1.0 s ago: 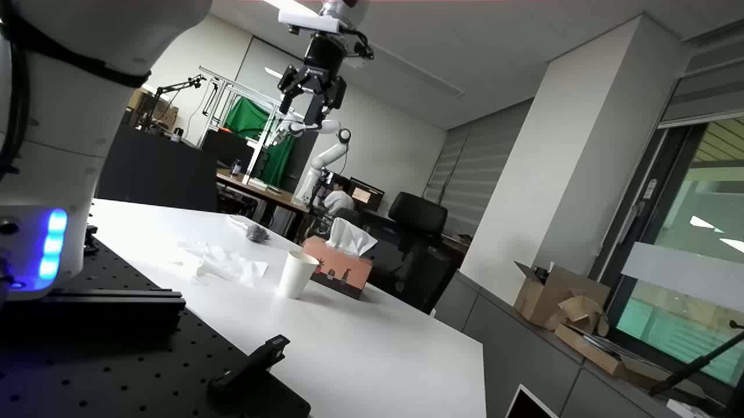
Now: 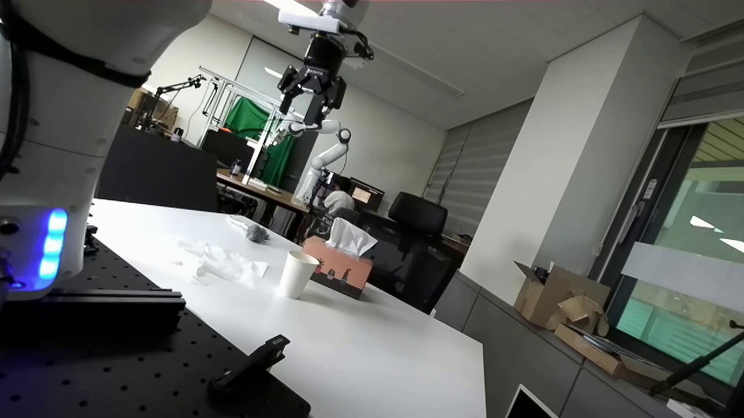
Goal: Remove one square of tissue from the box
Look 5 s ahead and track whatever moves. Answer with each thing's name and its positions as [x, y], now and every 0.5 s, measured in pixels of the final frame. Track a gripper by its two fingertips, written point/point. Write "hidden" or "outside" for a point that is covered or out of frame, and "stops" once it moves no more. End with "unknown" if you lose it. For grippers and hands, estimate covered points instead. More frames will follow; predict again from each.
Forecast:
white tissue: [351, 239] [351, 239] [351, 239] [351, 239] [351, 239] [351, 239] [351, 239] [351, 239] [351, 239] [350, 236] [344, 221]
gripper: [317, 122]/[285, 113] [324, 131]/[294, 122] [364, 175]/[338, 167] [395, 203]/[375, 195] [389, 214]/[374, 206] [390, 214]/[375, 206] [382, 221]/[374, 213] [359, 235]/[358, 227] [357, 236]/[357, 232] [352, 224]/[352, 224] [353, 195]/[353, 195]

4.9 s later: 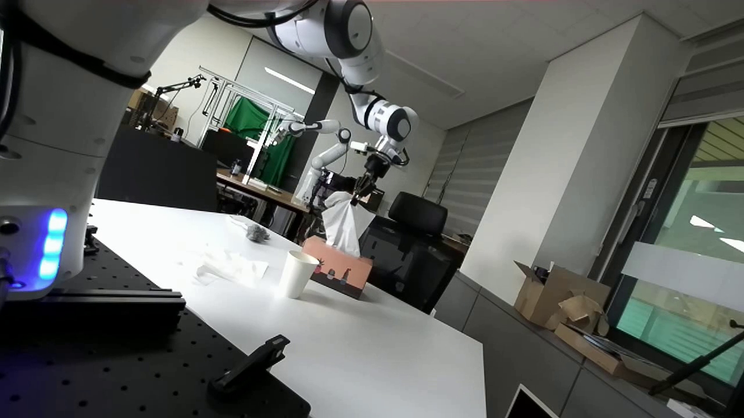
white tissue: [345, 226] [339, 205] [299, 203] [267, 204] [257, 210] [256, 221] [245, 236] [230, 255] [226, 266] stops
gripper: [353, 205]/[353, 205] [345, 169]/[345, 169] [307, 171]/[307, 171] [285, 166]/[285, 166] [280, 178]/[280, 178] [279, 181]/[279, 181] [272, 186]/[271, 186] [247, 214]/[247, 214] [227, 244]/[227, 244] [233, 252]/[228, 249] [260, 232]/[241, 226]

